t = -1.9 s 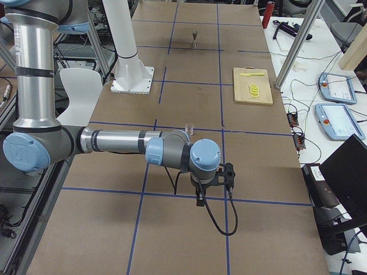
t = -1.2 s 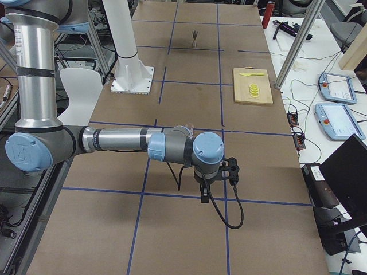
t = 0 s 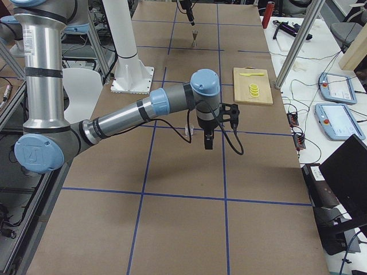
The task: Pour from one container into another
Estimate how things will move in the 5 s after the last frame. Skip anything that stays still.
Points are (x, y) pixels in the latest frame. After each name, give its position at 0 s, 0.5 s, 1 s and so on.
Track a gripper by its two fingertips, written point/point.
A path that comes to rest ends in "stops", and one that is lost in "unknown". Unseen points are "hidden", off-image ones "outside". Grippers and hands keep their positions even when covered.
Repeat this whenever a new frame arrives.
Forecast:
robot's left gripper: (192, 23)/(193, 28) (184, 30)/(185, 36) (188, 30)/(189, 36) (191, 34)/(192, 40) (192, 36)/(194, 42) (193, 37)/(195, 43) (194, 39)/(195, 45) (194, 39)/(196, 45) (195, 40)/(196, 44) (196, 41)/(197, 43) (198, 39)/(199, 40)
robot's right gripper: (211, 130)/(210, 149) (199, 101)/(196, 117) (188, 88)/(185, 102) (183, 90)/(180, 104) (184, 90)/(182, 104) (183, 92)/(182, 106) (181, 95)/(179, 108) (179, 96)/(178, 109) (179, 96)/(177, 109) (179, 97)/(178, 109) (180, 101)/(179, 113)

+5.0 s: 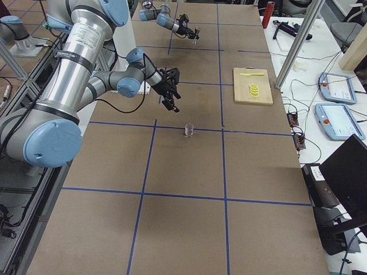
metal jigger: (196, 36) (198, 35) (200, 34) (201, 34) (202, 34) stops
robot's left gripper: (198, 39)/(198, 40) (200, 39)/(201, 40) (202, 38)/(202, 40) (203, 37)/(203, 38) stops
robot's right gripper: (180, 101)/(179, 113) (180, 111)/(179, 123) (178, 116)/(178, 128) (178, 119)/(179, 132) (179, 122)/(181, 134) (183, 124)/(184, 135) (187, 123)/(189, 134) (191, 123)/(192, 134) stops

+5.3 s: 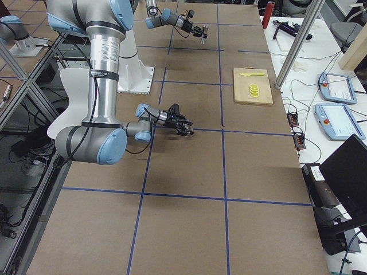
small clear glass: (190, 130) (194, 131) (198, 132) (203, 122) (209, 110) (212, 99) (212, 90) (212, 80) (210, 74) (208, 70) (208, 69)
metal jigger: (204, 34) (205, 36) (205, 37) (204, 45) (202, 55) (200, 61) (199, 66) (198, 70) (200, 71) stops
robot's left gripper: (206, 39)/(206, 40) (206, 39)/(206, 40) (207, 41)/(206, 42) (206, 51)/(206, 52) (204, 61)/(203, 62) (202, 67)/(201, 68) (201, 71)/(200, 72) (200, 76)/(199, 77) (203, 76)/(201, 78) stops
robot's right gripper: (193, 125)/(194, 134) (194, 127)/(195, 133) (200, 129)/(202, 135) (209, 121)/(212, 127) (214, 109)/(218, 113) (215, 95)/(219, 98) (214, 84)/(219, 86) (212, 76)/(218, 77) (210, 71)/(216, 72) (207, 70)/(213, 71) (206, 68)/(212, 68)

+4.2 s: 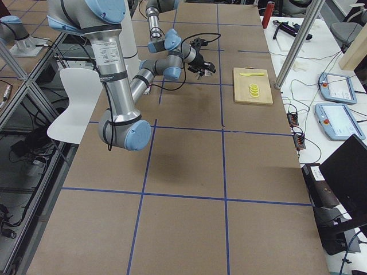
small clear glass: (209, 72) (208, 70) (208, 68) (207, 67) (209, 66) (211, 65) (211, 65) (210, 64) (210, 63) stops
robot's right gripper: (208, 71)/(214, 72) (206, 70)/(212, 70) (206, 68)/(212, 68) (207, 68)/(213, 67) (209, 68)/(215, 66) (211, 67)/(217, 65) (212, 66)/(218, 64) (211, 67)/(216, 63) (211, 66)/(216, 62) stops

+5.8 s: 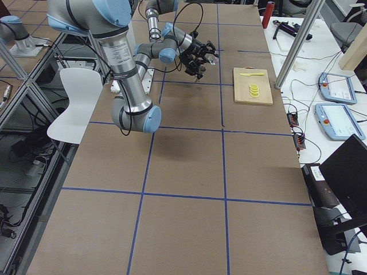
small clear glass: (212, 59) (211, 59) (210, 59) (210, 58) (210, 58) (211, 58) (210, 65) (209, 74) (208, 83) (206, 94) (206, 102)
metal jigger: (200, 73) (199, 73) (199, 73) (199, 73) (199, 73) (201, 71) (205, 65) (209, 56) (213, 48) (215, 40) (213, 32)
robot's left gripper: (201, 79)/(199, 80) (200, 80)/(198, 81) (200, 80)/(198, 81) (200, 79)/(198, 81) (201, 79)/(199, 80) (203, 77)/(201, 78) (205, 75)/(204, 76) (208, 66)/(206, 68) (216, 53)/(215, 54) (217, 43)/(217, 44) (213, 33)/(213, 34)
robot's right gripper: (213, 64)/(219, 58) (213, 64)/(218, 57) (212, 62)/(217, 57) (212, 62)/(217, 56) (212, 61)/(217, 56) (212, 61)/(217, 58) (213, 60)/(218, 60) (213, 72)/(216, 74) (212, 80)/(214, 85) (210, 92)/(211, 99) (212, 102)/(212, 109)

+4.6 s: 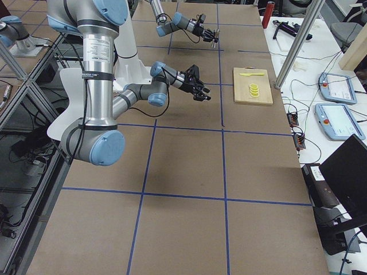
small clear glass: (205, 95) (206, 103) (207, 108) (207, 112) (207, 115) (207, 117) (207, 118) (206, 119) (205, 119) stops
metal jigger: (215, 38) (213, 31) (210, 29) (208, 33) (206, 36) (204, 38) (203, 39) stops
robot's left gripper: (217, 41)/(216, 43) (213, 32)/(213, 33) (213, 33)/(213, 34) (210, 36)/(210, 38) (207, 40)/(207, 41) (205, 41)/(205, 43) (204, 43)/(204, 44) (204, 43)/(204, 45) (203, 42)/(203, 46) (201, 40)/(201, 46) (196, 38)/(195, 44)
robot's right gripper: (210, 95)/(211, 101) (212, 103)/(212, 109) (212, 109)/(211, 116) (212, 112)/(212, 119) (212, 113)/(212, 120) (213, 115)/(213, 122) (212, 116)/(212, 123) (212, 116)/(211, 123) (210, 117)/(210, 124) (209, 118)/(208, 125) (207, 119)/(207, 126)

